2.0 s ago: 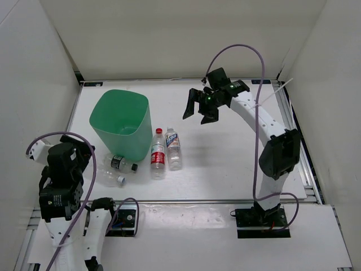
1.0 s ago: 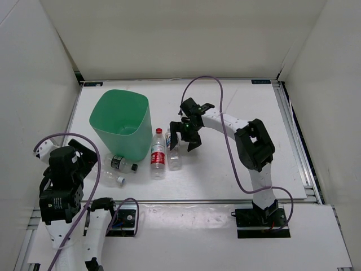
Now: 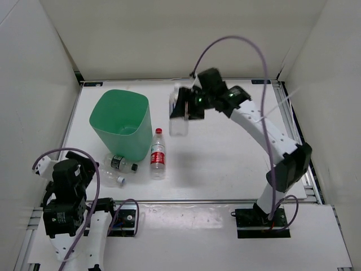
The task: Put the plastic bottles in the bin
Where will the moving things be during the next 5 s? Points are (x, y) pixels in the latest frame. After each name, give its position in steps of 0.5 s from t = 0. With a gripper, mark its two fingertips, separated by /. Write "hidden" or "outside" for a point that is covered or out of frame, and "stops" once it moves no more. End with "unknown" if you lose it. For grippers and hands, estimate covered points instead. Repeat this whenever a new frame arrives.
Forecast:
clear bottle with blue label: (178, 110) (141, 85) (126, 107) (128, 130) (129, 137) (129, 137) (129, 137) (129, 137) (129, 137) (129, 137) hidden
bottle with red label and cap: (158, 154) (158, 154) (158, 154) (158, 154) (158, 154) (153, 154) (157, 157) (164, 152) (165, 157) (178, 147) (155, 132)
robot's left gripper: (77, 179)/(90, 160) (86, 181)/(96, 161) (89, 183)/(98, 162) (93, 185)/(100, 165) (96, 186)/(103, 165) (96, 186)/(104, 166) (100, 190)/(106, 170) (101, 190)/(109, 170) (101, 190)/(109, 171) (102, 189)/(109, 169) (109, 186)/(115, 167)
robot's right gripper: (171, 117)/(183, 119) (134, 99)/(146, 97) (123, 103)/(142, 95) (177, 121)/(194, 124) (161, 152)/(176, 155) (151, 150)/(163, 153) (159, 150)/(173, 154) (157, 149)/(173, 156) (159, 150)/(170, 156) (174, 147)/(182, 150) (140, 69)/(148, 69)

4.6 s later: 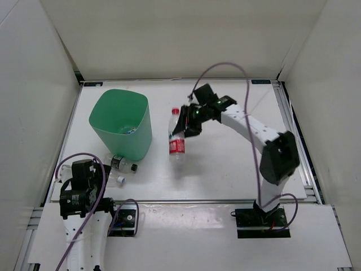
bottle with red label and cap: (177, 138) (152, 131) (127, 124) (122, 127) (126, 128) (126, 128) (126, 127) stops
clear bottle with white cap: (105, 176) (105, 176) (105, 176) (105, 176) (96, 174) (79, 148) (73, 108) (104, 95) (119, 102) hidden hidden
robot's left gripper: (103, 189)/(109, 168) (109, 187)/(116, 168) (108, 187)/(117, 168) (110, 189)/(117, 171) (111, 187)/(114, 177) (96, 168)/(98, 156) (96, 128)/(100, 118) (116, 117)/(124, 110) (108, 116)/(126, 104) (100, 156)/(106, 137) (116, 174)/(120, 156)
robot's right gripper: (173, 134)/(181, 137) (132, 75)/(140, 75) (126, 106)/(145, 95) (157, 116)/(176, 104) (160, 122)/(179, 111) (161, 127)/(180, 116) (161, 130)/(180, 120) (163, 131)/(182, 121) (164, 132)/(183, 122) (164, 132)/(183, 122) (166, 135)/(185, 125)

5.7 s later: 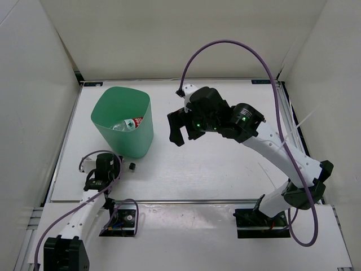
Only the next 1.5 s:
small bottle with black label: (118, 163) (104, 137) (109, 117) (128, 124)
robot's left gripper: (119, 167)/(120, 157) (103, 149)/(105, 138) (102, 106)/(112, 99) (87, 103)/(108, 94)
robot's right gripper: (171, 138)/(190, 128) (168, 141)/(187, 130) (165, 144)/(184, 135) (183, 142)/(203, 136)

